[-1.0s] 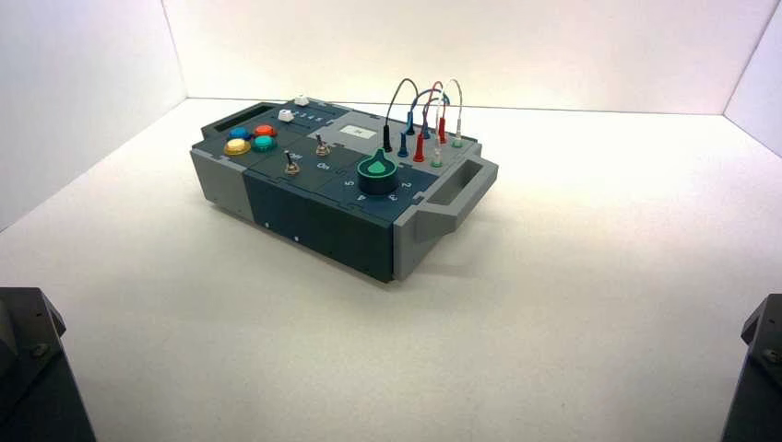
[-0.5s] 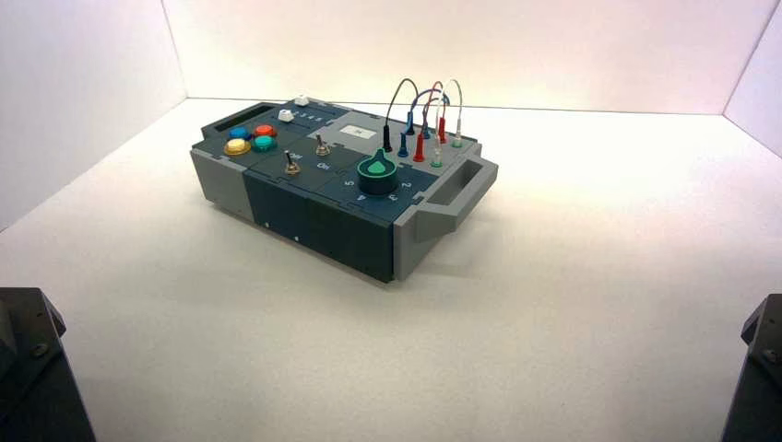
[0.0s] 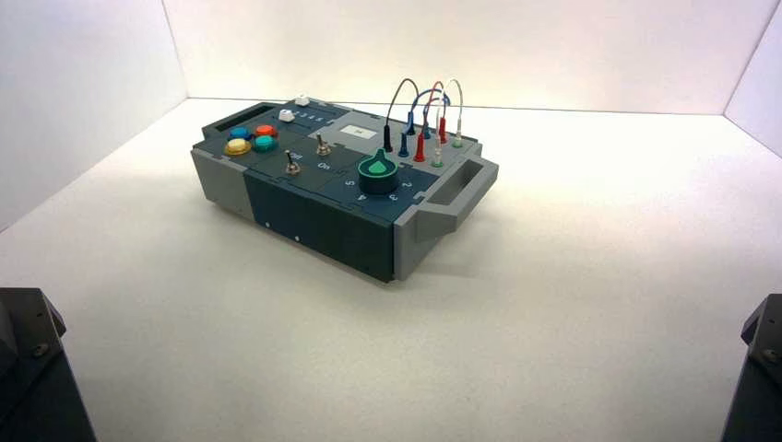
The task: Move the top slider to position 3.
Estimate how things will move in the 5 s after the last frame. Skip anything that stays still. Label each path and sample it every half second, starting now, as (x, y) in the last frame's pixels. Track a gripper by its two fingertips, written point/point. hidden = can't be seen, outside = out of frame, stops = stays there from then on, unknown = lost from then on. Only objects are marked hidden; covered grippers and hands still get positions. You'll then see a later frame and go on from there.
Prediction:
robot's left gripper: outside (252, 6)/(252, 6) (282, 58)/(283, 58) (290, 78)/(290, 78) (294, 86)/(295, 86) (302, 89)/(302, 89) (302, 84)/(302, 84) (295, 85)/(295, 85) (294, 93)/(294, 93) stops

